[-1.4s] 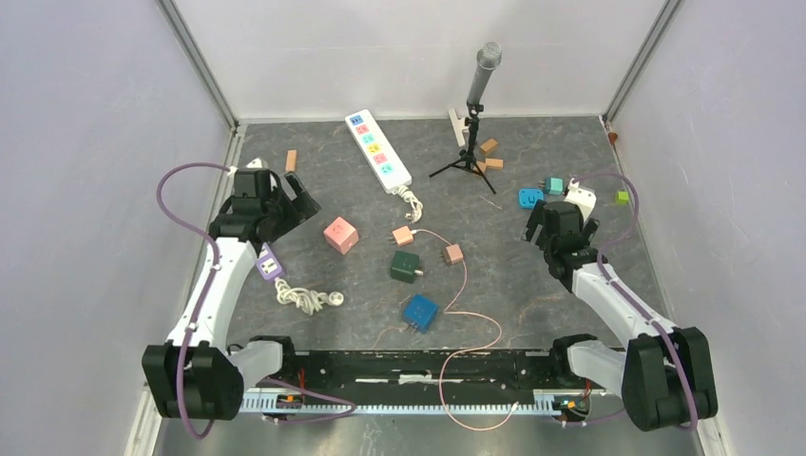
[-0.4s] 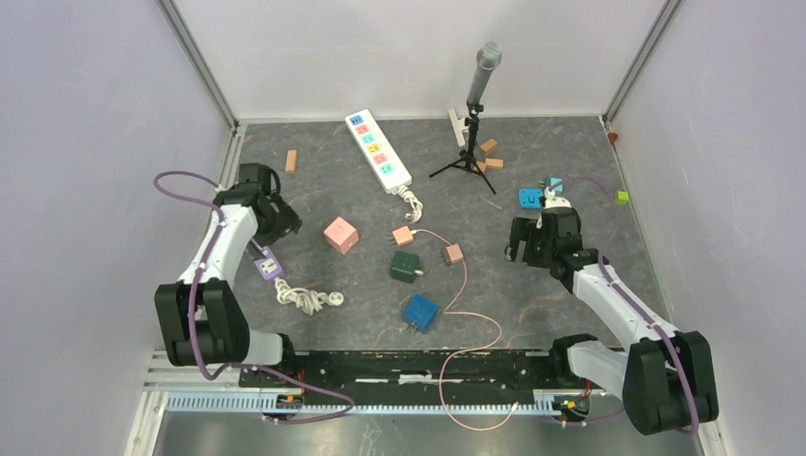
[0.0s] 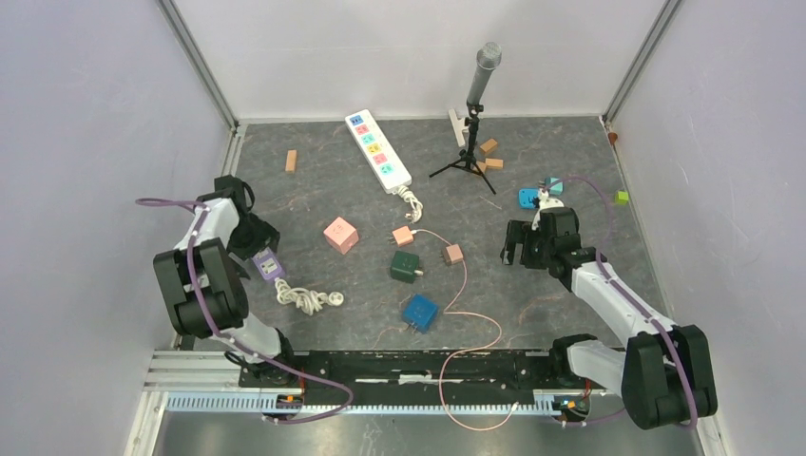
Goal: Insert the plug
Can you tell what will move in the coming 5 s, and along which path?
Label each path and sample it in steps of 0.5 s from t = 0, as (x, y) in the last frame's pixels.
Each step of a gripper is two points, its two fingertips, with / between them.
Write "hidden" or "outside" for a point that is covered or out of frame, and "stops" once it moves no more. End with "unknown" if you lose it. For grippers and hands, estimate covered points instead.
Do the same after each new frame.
purple power strip: (262, 253) (281, 251) (300, 249) (319, 247) stops
pink cube socket: (340, 234) (343, 233) (347, 233) (350, 232) (349, 233) (350, 234) (351, 234) (356, 235) (368, 238) stops
robot's left gripper: (249, 276)/(272, 252) (273, 271)/(288, 258) (313, 267)/(334, 261) (304, 247)/(337, 236) (325, 243)/(355, 230) (335, 235)/(364, 219) (340, 240)/(368, 226) (345, 241)/(366, 231) (361, 245)/(384, 242) (356, 240)/(386, 238) (382, 212)/(413, 222)
robot's right gripper: (502, 254)/(535, 257) (499, 255)/(532, 256) (495, 261)/(527, 261) (496, 260)/(528, 259) (496, 268)/(528, 266) (496, 266)/(527, 265) (495, 264)/(527, 263) (490, 246)/(520, 244) (503, 212)/(537, 211) (502, 225)/(536, 222) (498, 242)/(530, 237)

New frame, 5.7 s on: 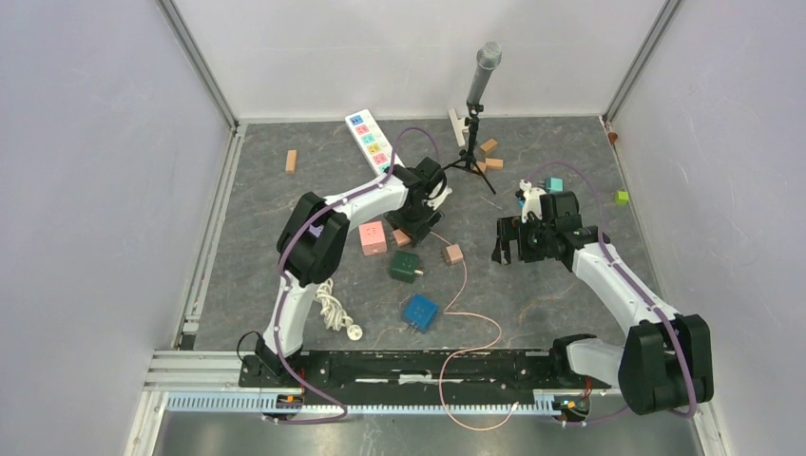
purple power strip: hidden hidden (320, 247) (320, 247) (320, 247) (320, 247) (320, 247) (320, 247) (321, 247) (325, 250) (343, 261)
pink charger with cable: (402, 237) (405, 232) (407, 214) (416, 221) (428, 231) (432, 233) (433, 228) (433, 223) (435, 226) stops
robot's left gripper: (397, 230)/(415, 244) (406, 224)/(418, 234) (405, 198)/(419, 207) (424, 221)/(433, 233) (432, 223)/(437, 240) (431, 223)/(437, 240) (409, 204)/(431, 232) (353, 232)/(386, 236) (306, 266)/(338, 256) (323, 269)/(340, 264) (343, 286)/(360, 281)
robot's right gripper: (493, 257)/(524, 252) (483, 237)/(511, 233) (471, 199)/(495, 198) (461, 190)/(484, 190) (427, 219)/(451, 220) (418, 233)/(431, 234) (419, 226)/(425, 226) (428, 222)/(435, 220) (431, 227)/(438, 224) (431, 229)/(438, 226) (429, 233)/(436, 231)

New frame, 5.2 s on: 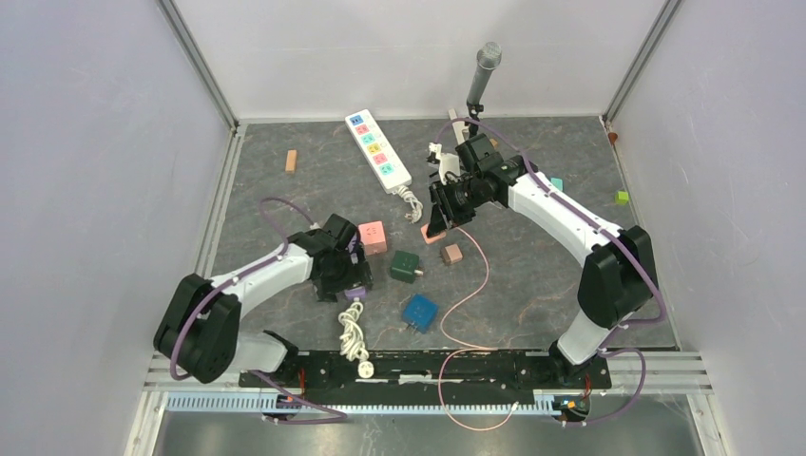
pink cube socket: (373, 238) (373, 238) (373, 238) (374, 238) hidden hidden hidden (382, 237) (382, 237) (387, 235) (392, 233)
pink charger with cable: (433, 233) (432, 232) (398, 241) (365, 246) (355, 255) (352, 263) (355, 261) (365, 257) (406, 244) (419, 240) (424, 239)
robot's left gripper: (337, 298)/(369, 287) (344, 248)/(375, 238) (308, 225)/(339, 213) (301, 246)/(331, 234) (312, 270)/(340, 256) (313, 272)/(341, 257) (309, 271)/(337, 256) (311, 269)/(338, 255) (337, 248)/(365, 237) (359, 241)/(388, 235) (350, 245)/(381, 246)
robot's right gripper: (429, 233)/(436, 231) (427, 233)/(434, 231) (396, 241)/(403, 239) (357, 245)/(365, 244) (346, 265)/(354, 264) (347, 261)/(355, 261) (351, 259)/(359, 258) (357, 254)/(365, 253) (401, 243)/(409, 241) (420, 236)/(428, 234) (419, 238)/(427, 236)

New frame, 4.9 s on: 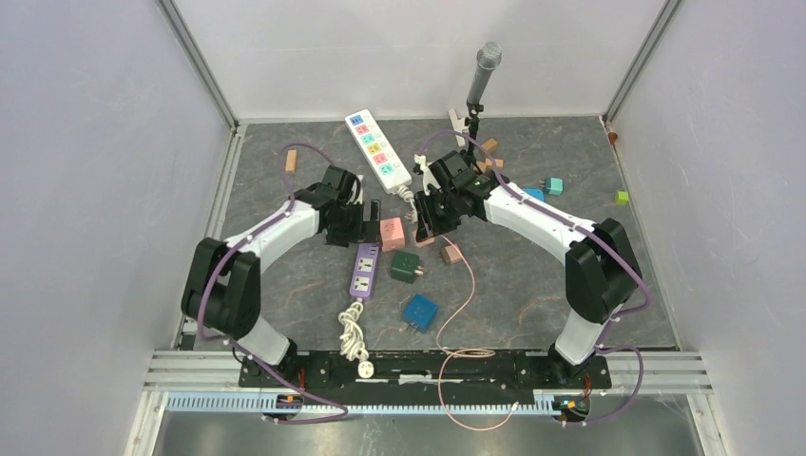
purple power strip: (365, 268) (364, 268) (358, 267) (348, 267) (343, 261) (346, 258) (347, 258) (349, 257) (350, 257) (353, 256) (360, 259)
pink charger with cable: (424, 238) (422, 237) (419, 229) (391, 234) (378, 242) (362, 247) (353, 254) (351, 255) (352, 254) (355, 253) (361, 254)
robot's left gripper: (350, 244)/(381, 243) (352, 258)/(382, 262) (349, 254)/(367, 251) (331, 261)/(345, 250) (328, 260)/(344, 243) (294, 248)/(316, 222) (277, 257)/(302, 234) (281, 267)/(307, 245) (289, 267)/(315, 246) (318, 240)/(337, 222) (343, 234)/(349, 228)
robot's right gripper: (419, 238)/(427, 235) (419, 239)/(427, 236) (413, 231)/(421, 227) (386, 235)/(393, 230) (375, 236)/(382, 230) (357, 245)/(363, 239) (346, 255)/(353, 251) (346, 254)/(353, 251) (349, 254)/(356, 249) (349, 254)/(356, 250) (357, 253)/(364, 248)

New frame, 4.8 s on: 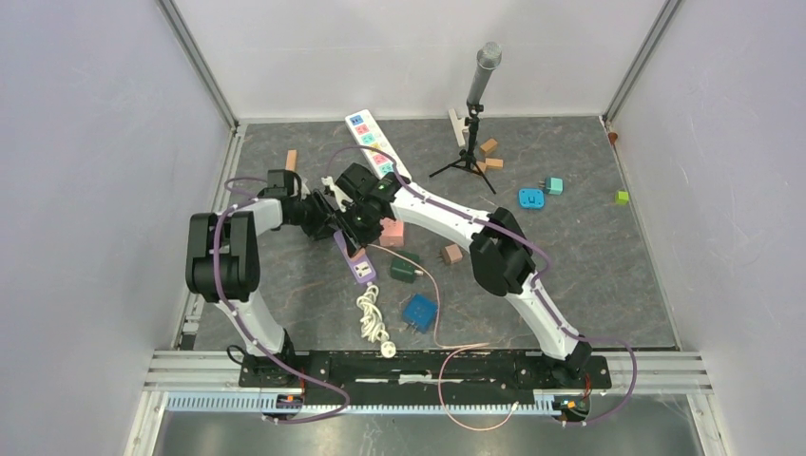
purple power strip: (355, 256) (370, 266) (384, 262) stops
pink charger with cable: (356, 252) (370, 259) (384, 260) (384, 258) stops
robot's left gripper: (339, 233)/(348, 224) (355, 239)/(357, 237) (358, 259)/(359, 258) (332, 258)/(350, 246) (314, 251)/(342, 235) (308, 250)/(336, 234) (311, 240)/(338, 223) (354, 240)/(378, 226) (416, 214)/(445, 216) (442, 245)/(466, 263) (440, 249)/(456, 266)
robot's right gripper: (353, 252)/(360, 248) (367, 259)/(375, 255) (379, 260)/(386, 254) (378, 260)/(385, 254) (377, 260)/(384, 254) (357, 244)/(381, 223) (414, 205)/(444, 189) (471, 248)/(501, 246) (489, 269)/(518, 274) (496, 275)/(524, 281) (495, 281)/(523, 287)

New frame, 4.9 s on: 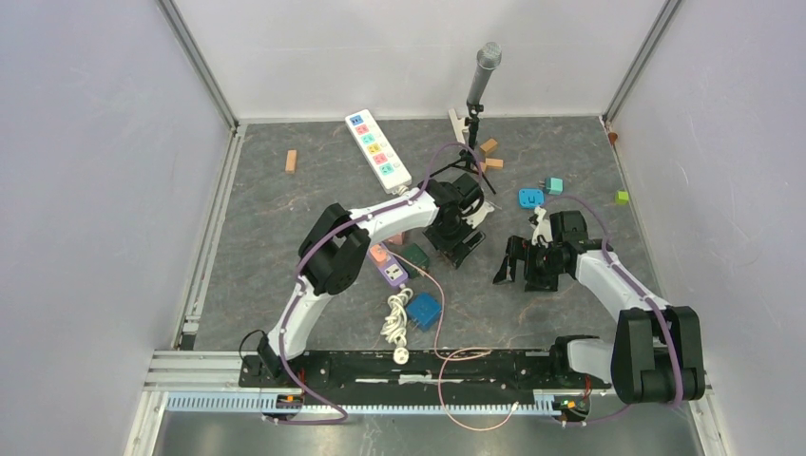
small pinkish-brown plug adapter: (452, 254) hidden hidden hidden (432, 236) (435, 238) (439, 243) (429, 255) (409, 273) (405, 270) (403, 265)
robot's left gripper: (440, 249)/(458, 267) (439, 254)/(448, 266) (430, 225)/(442, 237) (417, 225)/(431, 237) (418, 228)/(431, 240) (418, 236)/(430, 248) (399, 219)/(431, 236) (348, 237)/(376, 225) (331, 260)/(353, 239) (329, 245)/(351, 223) (329, 246)/(351, 225)
robot's right gripper: (495, 281)/(523, 287) (496, 256)/(525, 260) (487, 227)/(514, 227) (439, 218)/(458, 212) (422, 228)/(435, 225) (422, 240)/(426, 239) (428, 240)/(433, 239) (438, 249)/(443, 246) (402, 273)/(407, 267) (401, 274)/(406, 268) (405, 257)/(412, 252)

